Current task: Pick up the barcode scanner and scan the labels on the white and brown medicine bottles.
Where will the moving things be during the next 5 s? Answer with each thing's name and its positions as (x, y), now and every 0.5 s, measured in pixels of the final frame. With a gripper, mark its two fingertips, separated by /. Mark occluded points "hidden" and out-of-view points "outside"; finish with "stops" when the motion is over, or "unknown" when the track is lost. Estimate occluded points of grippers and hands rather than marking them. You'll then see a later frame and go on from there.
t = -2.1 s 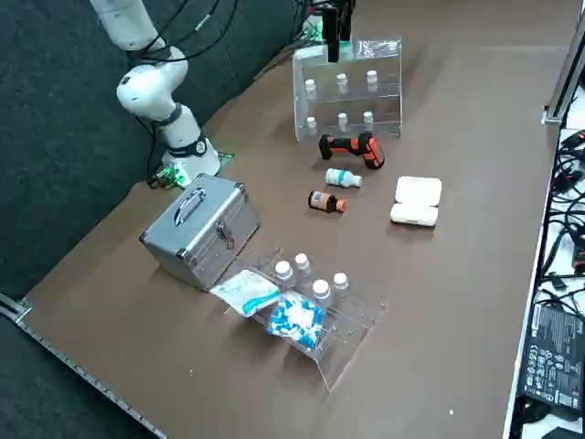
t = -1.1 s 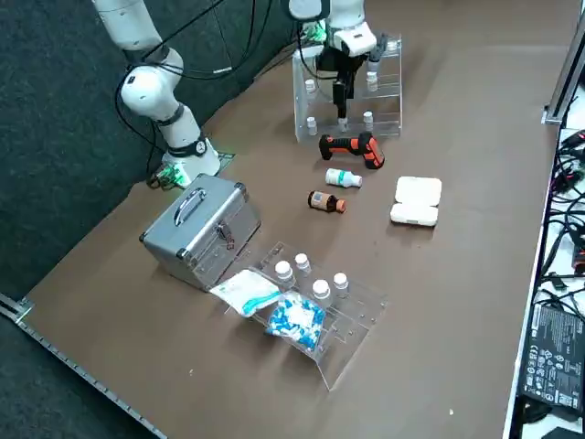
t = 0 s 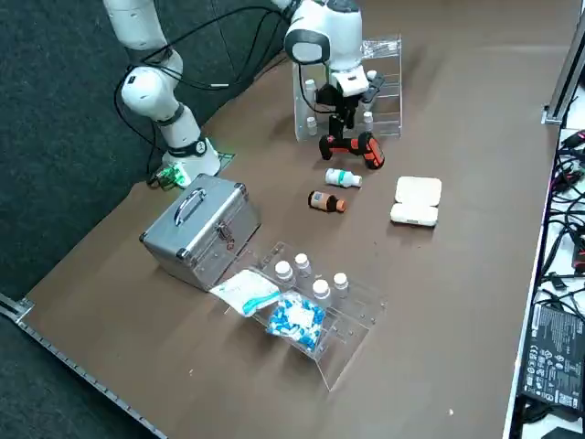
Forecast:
black and orange barcode scanner: (355, 148) (355, 148) (353, 146) (347, 131) (339, 121) (326, 134) (317, 140) (314, 141) (309, 146) (303, 155) (296, 165)
gripper: (338, 147)/(350, 129) (343, 157)/(354, 139) (346, 155)/(351, 147) (350, 144)/(355, 136) (325, 126)/(333, 119) (310, 140)/(318, 132) (308, 149)/(315, 141) (305, 149)/(312, 141) (301, 152)/(308, 143) (291, 165)/(298, 155) (285, 172)/(292, 162)

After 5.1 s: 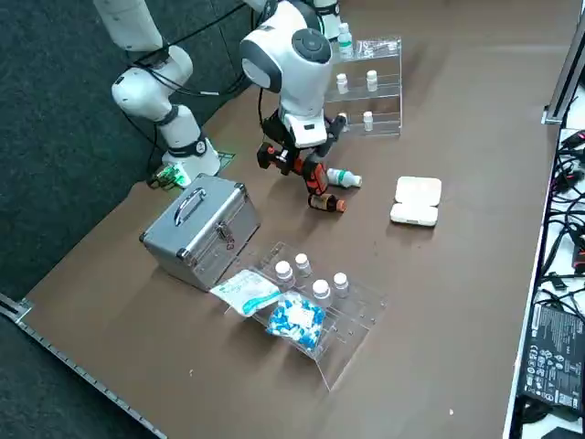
black and orange barcode scanner: (295, 166) (330, 133) (347, 134) (358, 137) (358, 141) (358, 146) stops
gripper: (286, 172)/(293, 162) (319, 142)/(324, 132) (342, 134)/(347, 125) (351, 147)/(356, 139) (351, 154)/(356, 146) (351, 155)/(358, 142) (367, 130)/(378, 110) (375, 74)/(389, 52) (347, 52)/(367, 31) (317, 51)/(339, 32) (299, 50)/(321, 32)

